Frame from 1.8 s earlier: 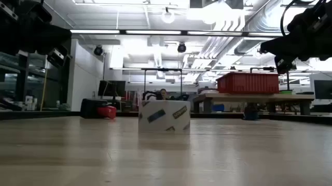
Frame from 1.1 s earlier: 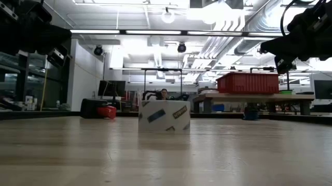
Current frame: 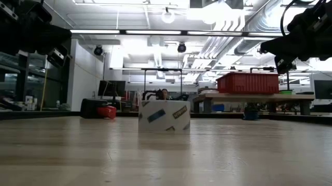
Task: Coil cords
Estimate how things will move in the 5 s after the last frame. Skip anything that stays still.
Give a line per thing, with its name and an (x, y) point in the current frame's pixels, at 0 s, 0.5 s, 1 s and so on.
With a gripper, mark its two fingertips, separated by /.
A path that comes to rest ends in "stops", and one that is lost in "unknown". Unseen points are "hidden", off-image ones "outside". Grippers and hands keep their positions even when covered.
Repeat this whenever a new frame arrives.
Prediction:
left gripper: (72, 33)/(71, 34) (72, 33)/(71, 34) (75, 25)/(74, 27) (99, 9)/(98, 10) (124, 1)/(124, 2) (134, 4)/(134, 5) (144, 20)/(143, 21) (145, 23)/(145, 24) (143, 18)/(143, 20) stops
right gripper: (261, 45)/(259, 51) (261, 45)/(259, 51) (261, 45)/(259, 51) (261, 45)/(259, 51) (263, 35)/(262, 41) (268, 11)/(269, 14) (239, 18)/(240, 20) (236, 55)/(231, 56) (248, 94)/(237, 95) (250, 108)/(238, 109) (249, 108)/(239, 109)

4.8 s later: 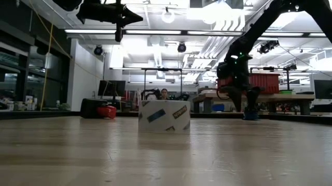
black spool of blue wire: (251, 115) (245, 108) (239, 101) (203, 49) hidden hidden hidden hidden hidden hidden hidden
thin blue cord: (251, 115) (245, 108) (239, 101) (203, 49) hidden hidden hidden hidden hidden hidden hidden
left gripper: (143, 18)/(143, 20) outside outside (126, 0)/(125, 0) (140, 0)/(139, 0) (157, 0)/(155, 0) (166, 0)/(163, 0) (169, 0)/(167, 0) stops
right gripper: (251, 111)/(239, 112) (247, 104)/(239, 104) (243, 96)/(239, 97) (208, 46)/(208, 47) (184, 10)/(184, 11) (175, 0)/(175, 0) stops

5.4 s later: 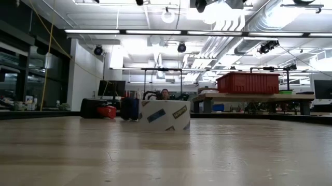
black spool of blue wire: (131, 110) (124, 109) (128, 109) (127, 109) (124, 109) stops
thin blue cord: (163, 49) (141, 51) (127, 51) (125, 50) (130, 50) (128, 52) stops
right gripper: (174, 0)/(176, 0) (181, 15)/(183, 21) (175, 40)/(178, 49) (159, 60)/(162, 68) (148, 66)/(151, 72) (142, 67)/(143, 69) (134, 62)/(135, 64) (131, 65)/(132, 67) (129, 62)/(130, 64) (128, 61)/(129, 63) (127, 55)/(128, 56)

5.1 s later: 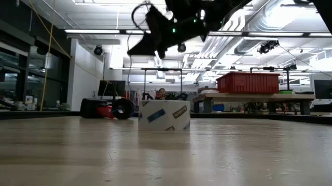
black spool of blue wire: (122, 109) (123, 109) hidden (206, 111) (230, 111) (229, 111) (224, 111) (207, 111) (208, 111) (210, 111) (211, 111)
thin blue cord: (130, 53) (144, 55) (156, 85) (179, 52) (196, 59) (201, 62) (206, 64) (210, 60) (202, 62) (205, 62) (207, 62)
left gripper: outside outside outside (149, 6)/(148, 21) (153, 0)/(150, 7) (184, 12)/(180, 23) (207, 26)/(202, 40) (204, 40)/(196, 50) (209, 30)/(202, 40) (211, 25)/(203, 33) (213, 21)/(205, 27)
right gripper: (127, 52)/(128, 54) (149, 29)/(151, 31) (177, 0)/(179, 0) outside outside outside outside outside outside outside outside

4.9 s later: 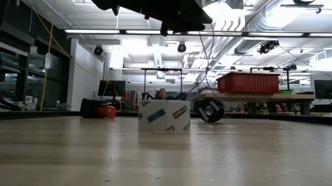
black spool of blue wire: (211, 111) (212, 111) (211, 110) (209, 108) (221, 105) (211, 110) (203, 115) (201, 118) (201, 117) (198, 111) (200, 110)
thin blue cord: (207, 62) (207, 62) (208, 61) (204, 58) (194, 61) (174, 59) (158, 57) (158, 59) (157, 59) (154, 60) (139, 69)
left gripper: (213, 21)/(205, 27) (212, 20)/(206, 26) (210, 16)/(208, 19) (208, 0)/(206, 0) outside outside outside outside outside outside outside
right gripper: outside outside outside outside outside outside (205, 4)/(203, 15) (177, 20)/(177, 32) (170, 22)/(170, 30) (173, 11)/(174, 14) outside

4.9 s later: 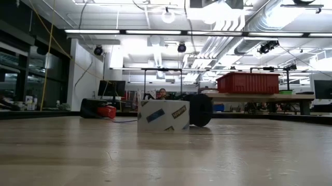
black spool of blue wire: (198, 110) (209, 110) (236, 114) (218, 117) (217, 117) (214, 117) (208, 117) (201, 117) (201, 114) (201, 110) (200, 107)
thin blue cord: (137, 62) (143, 98) (150, 103) (153, 102) (154, 102) (155, 102) (155, 102) (155, 102) (152, 102) (150, 101) (148, 101)
left gripper: outside (153, 0)/(153, 0) (140, 13)/(147, 21) outside outside outside outside outside outside outside outside

